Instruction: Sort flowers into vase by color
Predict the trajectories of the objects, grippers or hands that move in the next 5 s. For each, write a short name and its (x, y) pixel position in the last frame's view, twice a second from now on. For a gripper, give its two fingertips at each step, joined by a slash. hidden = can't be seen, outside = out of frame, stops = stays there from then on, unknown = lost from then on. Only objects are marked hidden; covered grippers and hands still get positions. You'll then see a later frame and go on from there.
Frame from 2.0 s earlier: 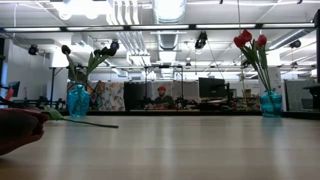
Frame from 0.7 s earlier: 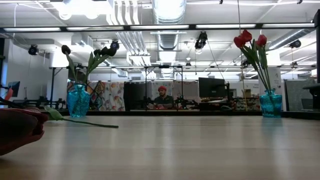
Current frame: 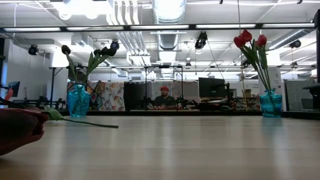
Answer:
red tulip with green stem: (19, 130) (19, 130) (19, 130) (19, 130) (19, 130) (19, 130) (20, 130) (22, 130) (25, 131) (66, 125) (164, 110)
robot's left gripper: outside outside outside outside outside outside outside outside outside (48, 150)/(48, 150) (204, 88)/(204, 88)

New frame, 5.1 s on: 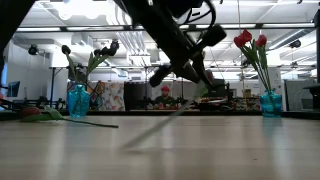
red tulip with green stem: (184, 107) (242, 111) (245, 123) (245, 123) (245, 123) (245, 123) (229, 99) hidden hidden hidden hidden
robot's left gripper: (208, 85)/(208, 85) (218, 102)/(219, 101) (186, 108)/(201, 100) (131, 36)/(144, 26) (69, 36)/(83, 24) (65, 47)/(80, 35) (90, 20)/(102, 2) outside outside outside outside
robot's right gripper: outside outside outside (230, 42)/(242, 46) (208, 108)/(218, 107) (211, 130)/(216, 128) (202, 115)/(202, 115) outside outside outside outside

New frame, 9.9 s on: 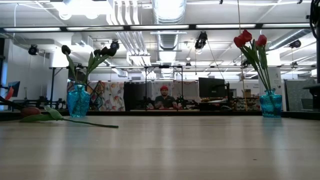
red tulip with green stem: (58, 118) (58, 118) (58, 118) (58, 118) (58, 118) (58, 118) (58, 118) (60, 118) (82, 119) (131, 122) (179, 125)
robot's left gripper: outside outside outside (137, 64)/(148, 60) (63, 79)/(75, 81) (48, 98)/(60, 99) (39, 124)/(50, 122) (35, 124)/(47, 124) (55, 119)/(56, 119) (145, 56)/(145, 56) (187, 85)/(187, 85)

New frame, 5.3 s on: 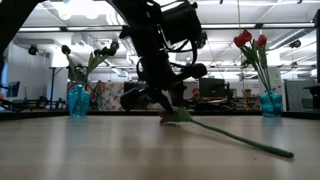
red tulip with green stem: (209, 127) (210, 129) (210, 129) (210, 129) (206, 128) (186, 37) hidden hidden hidden hidden hidden
robot's left gripper: (177, 118)/(178, 118) (144, 77)/(160, 72) (57, 35)/(75, 29) (15, 70)/(28, 63) outside/(5, 75) (18, 70)/(8, 52) (63, 66)/(64, 59) (90, 1)/outside outside stops
robot's right gripper: outside outside (191, 50)/(204, 56) (171, 110)/(186, 110) (168, 129)/(175, 129) (146, 63)/(146, 64) outside outside outside outside outside

